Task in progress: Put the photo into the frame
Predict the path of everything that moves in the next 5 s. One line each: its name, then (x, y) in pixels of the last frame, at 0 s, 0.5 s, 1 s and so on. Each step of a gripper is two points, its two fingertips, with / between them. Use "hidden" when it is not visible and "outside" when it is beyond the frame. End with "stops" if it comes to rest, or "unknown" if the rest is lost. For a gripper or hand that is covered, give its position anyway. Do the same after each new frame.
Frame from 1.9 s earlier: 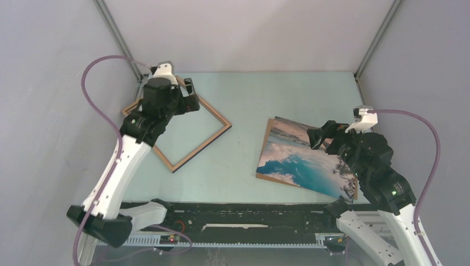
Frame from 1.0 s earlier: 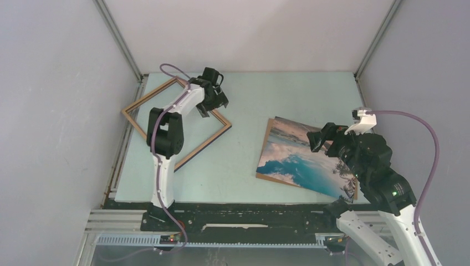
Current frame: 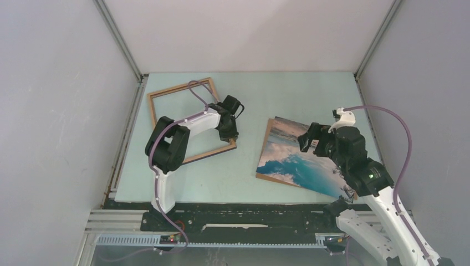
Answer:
clear plastic sheet: (308, 155) (308, 155) (308, 155) (308, 155) (306, 155) (304, 154) (283, 150) (260, 145) (253, 142) (251, 140) (249, 139)
robot's left gripper: (230, 141)/(235, 140) (225, 140)/(241, 138) (251, 142)/(268, 139) (259, 142)/(274, 135) (265, 135)/(275, 127) (267, 133)/(267, 133) (246, 128)/(246, 128) (219, 121)/(219, 121) (215, 125)/(215, 125) stops
robot's right gripper: (299, 138)/(320, 140) (303, 138)/(322, 146) (322, 147)/(334, 163) (323, 150)/(333, 166) (321, 146)/(331, 161) (318, 148)/(329, 162) (287, 129)/(304, 131) (276, 114)/(291, 104) (274, 117)/(283, 103) (267, 118)/(272, 103) (257, 119)/(258, 108)

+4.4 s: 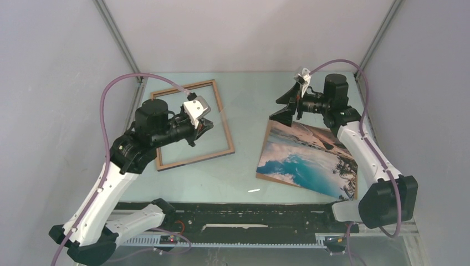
clear plastic sheet: (251, 140) (249, 139) (248, 137) (248, 136) (253, 135) (251, 133) (247, 129) (246, 130) (251, 132) (251, 134) (240, 137)
robot's left gripper: (213, 124)/(213, 124) (213, 123)/(213, 123) (212, 120)/(212, 120) (212, 119)/(212, 119) (179, 90)/(203, 99) (174, 111)/(195, 107) (196, 135)/(212, 126) (206, 140)/(220, 132) (227, 153)/(241, 148) (179, 135)/(194, 124) (157, 135)/(168, 121)
robot's right gripper: (269, 117)/(274, 102) (258, 118)/(259, 107) (258, 119)/(257, 114) (261, 119)/(261, 119) (270, 108)/(270, 108) (270, 102)/(270, 102) (269, 100)/(269, 100) (265, 99)/(265, 99) (273, 102)/(273, 102) (271, 102)/(271, 102) (258, 108)/(258, 108)

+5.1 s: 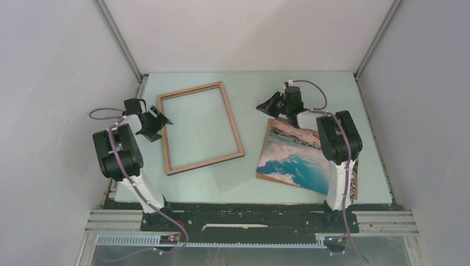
wooden picture frame: (198, 126) (214, 123) (215, 123) stops
clear plastic sheet: (236, 138) (226, 134) (224, 134) (223, 133) (223, 133) (221, 128) (219, 124) stops
robot's left gripper: (162, 136)/(172, 124) (180, 131)/(184, 126) (181, 130)/(184, 127) (183, 129)/(185, 127) (184, 129)/(186, 126) (184, 128)/(186, 126) (184, 128)/(187, 126) (182, 127)/(187, 122) stops
robot's right gripper: (258, 107)/(258, 107) (253, 106)/(253, 106) (253, 112)/(257, 117) (258, 132)/(264, 140) (262, 150)/(265, 153) (254, 142)/(255, 143) (243, 131)/(244, 132) (247, 131)/(247, 131) (250, 124)/(250, 124) (245, 125)/(245, 125) (241, 123)/(241, 123)

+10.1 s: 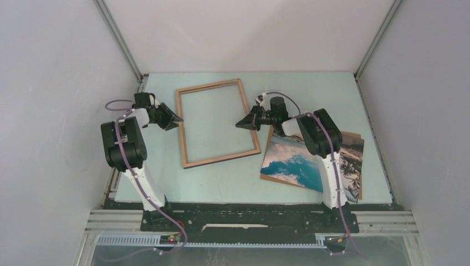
robot's left gripper: (180, 124)/(183, 120) (174, 126)/(183, 114) (176, 115)/(187, 104) (217, 118)/(230, 113) (253, 159)/(268, 162) (255, 167)/(270, 163) (263, 169)/(275, 163) (268, 165)/(279, 159) (268, 168)/(277, 160) (269, 170)/(275, 162) (272, 167)/(273, 166)
robot's right gripper: (236, 125)/(236, 125) (233, 124)/(240, 129) (244, 125)/(261, 127) (286, 139)/(305, 144) (309, 160)/(324, 173) (310, 159)/(322, 174) (308, 154)/(319, 168) stops

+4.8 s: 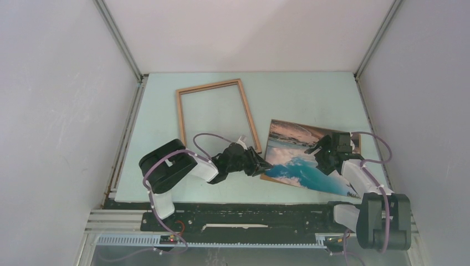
beach photo with white back: (314, 157) (314, 153) (237, 133) (202, 126) (220, 142) (221, 150) (221, 150) (224, 147) (232, 136) (228, 123) (219, 113)
robot's left gripper: (270, 169)/(273, 166) (274, 149)/(274, 149) (210, 70)/(210, 70) (224, 85)/(224, 85) (257, 153)/(257, 153) (253, 171)/(253, 171) (254, 173)/(254, 173) (243, 160)/(256, 181) (206, 112)/(228, 121) (183, 115)/(207, 119) (165, 114)/(189, 115)
robot's right gripper: (306, 153)/(317, 166) (307, 151)/(320, 162) (306, 139)/(320, 147) (301, 144)/(314, 151) (291, 139)/(300, 148) (275, 136)/(282, 145) (269, 136)/(272, 144) (269, 137)/(269, 137) (276, 125)/(276, 125) (261, 122)/(261, 122) (246, 114)/(246, 114)

